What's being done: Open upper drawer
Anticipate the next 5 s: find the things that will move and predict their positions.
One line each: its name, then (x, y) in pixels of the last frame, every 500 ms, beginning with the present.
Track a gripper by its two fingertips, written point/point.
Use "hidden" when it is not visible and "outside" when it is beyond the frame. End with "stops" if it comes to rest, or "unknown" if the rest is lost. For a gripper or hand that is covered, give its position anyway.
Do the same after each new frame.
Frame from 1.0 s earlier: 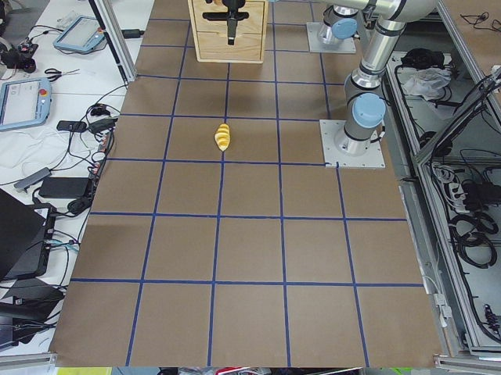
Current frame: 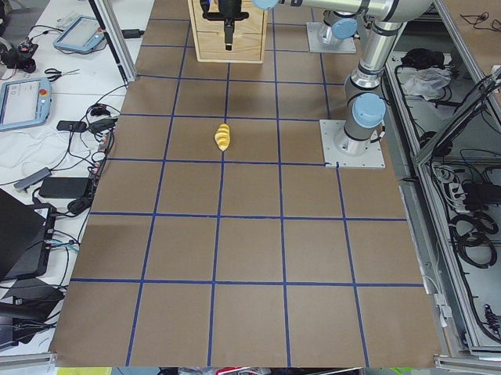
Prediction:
wooden upper drawer with black handle: (229, 8) (229, 8) (229, 8) (229, 8) (229, 8) (229, 8) (229, 8) (228, 10) (228, 13) (227, 16) (227, 20)
black robot gripper: (229, 50)/(229, 45) (221, 49)/(221, 45) (222, 44)/(222, 40) (224, 39)/(224, 35) (226, 37)/(226, 33) (227, 39)/(227, 35) (227, 40)/(227, 37) (225, 43)/(225, 40) (225, 45)/(225, 43) (224, 50)/(224, 48) (223, 55)/(223, 53)

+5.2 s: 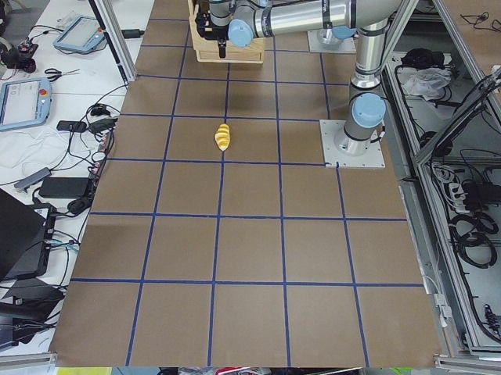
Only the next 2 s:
black robot gripper: (222, 57)/(222, 55) (222, 61)/(222, 58) (223, 64)/(223, 60) (225, 63)/(225, 59) (233, 55)/(233, 51)

